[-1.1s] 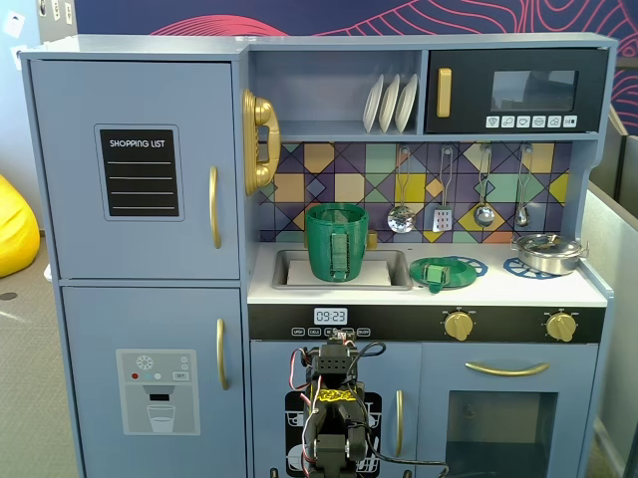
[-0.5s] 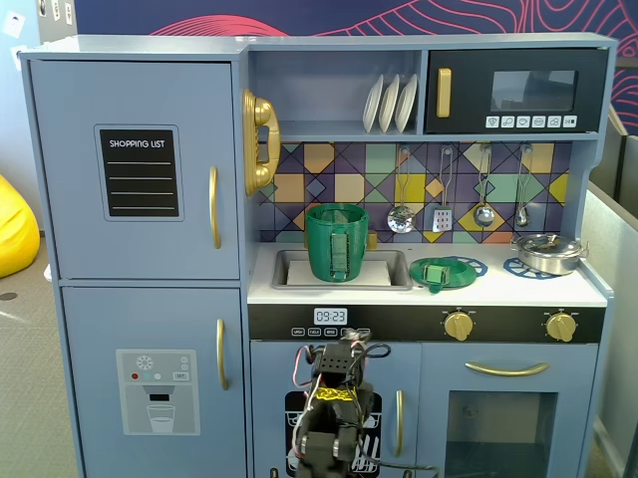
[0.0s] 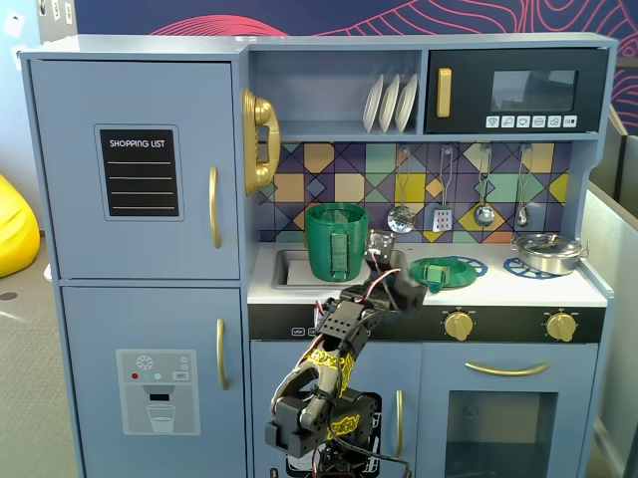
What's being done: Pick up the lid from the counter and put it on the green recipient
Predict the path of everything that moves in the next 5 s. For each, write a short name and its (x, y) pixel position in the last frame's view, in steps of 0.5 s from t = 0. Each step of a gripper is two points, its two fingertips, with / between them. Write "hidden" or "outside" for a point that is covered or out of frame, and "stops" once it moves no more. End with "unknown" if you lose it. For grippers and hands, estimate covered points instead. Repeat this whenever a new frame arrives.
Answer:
green round lid: (443, 273) (443, 273) (443, 273) (443, 272) (421, 258) (386, 236) (350, 214) (335, 206) stops
black robot gripper: (409, 293)/(417, 285) (427, 282)/(445, 270) (432, 279)/(448, 271) (432, 276)/(445, 271) (413, 262)/(425, 258) (381, 240)/(394, 237) (350, 219)/(362, 216) (336, 211)/(349, 208) (335, 217)/(351, 213) (330, 231)/(344, 223) (334, 301)/(341, 292)

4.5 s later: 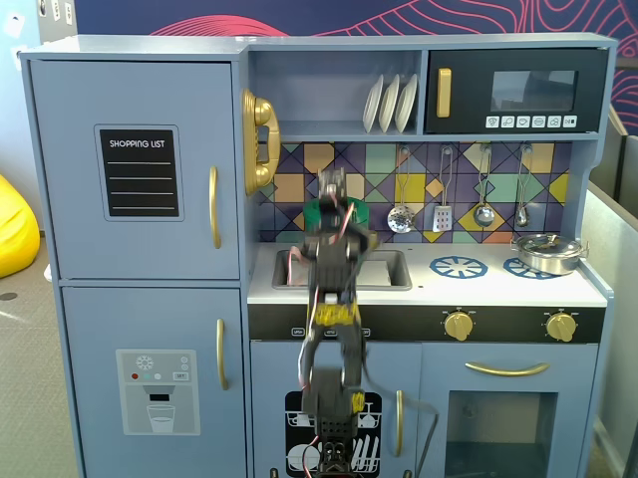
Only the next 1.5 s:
black robot gripper: (330, 231)/(344, 223) (334, 301)/(341, 292) (337, 357)/(338, 348) (336, 357)/(336, 350)

